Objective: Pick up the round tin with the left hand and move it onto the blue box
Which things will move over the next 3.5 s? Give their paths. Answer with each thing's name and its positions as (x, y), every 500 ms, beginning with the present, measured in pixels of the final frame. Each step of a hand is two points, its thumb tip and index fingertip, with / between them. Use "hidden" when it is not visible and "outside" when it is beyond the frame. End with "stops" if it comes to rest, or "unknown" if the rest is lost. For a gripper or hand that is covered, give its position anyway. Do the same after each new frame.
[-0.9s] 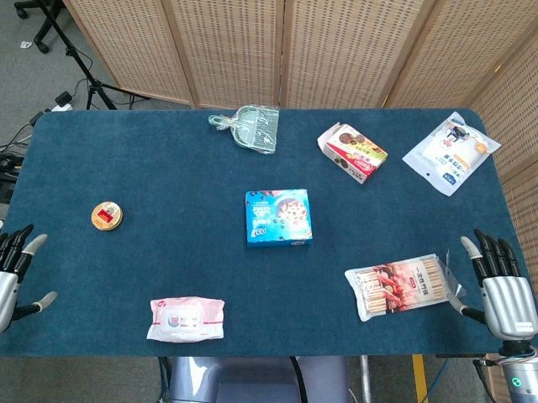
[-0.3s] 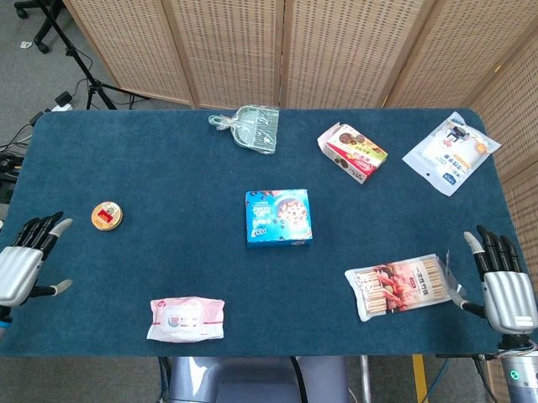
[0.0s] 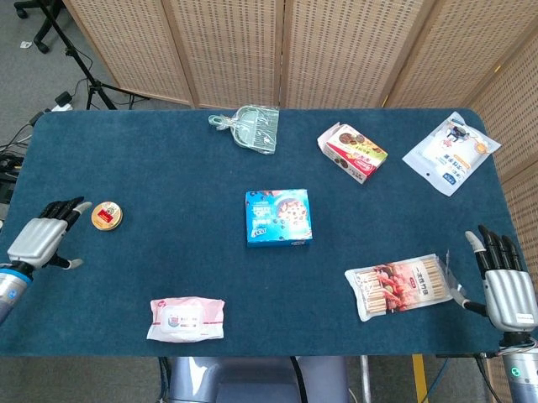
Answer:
round yellow tin: (107, 216) (107, 216) (106, 218) (109, 213) (169, 216) (240, 206) (277, 210) (282, 217)
left robot hand: (82, 261)/(91, 203) (96, 237)/(97, 184) (107, 235)/(112, 200) (112, 229)/(117, 197) (167, 236)/(180, 202) (235, 225)/(255, 191) (271, 228)/(289, 194) (277, 232)/(293, 202)
right robot hand: (451, 290)/(467, 233) (453, 288)/(469, 231) (454, 287)/(470, 231) (455, 286)/(472, 231) (458, 286)/(478, 230) (470, 284)/(495, 226) (486, 281)/(515, 224) (489, 282)/(521, 227)

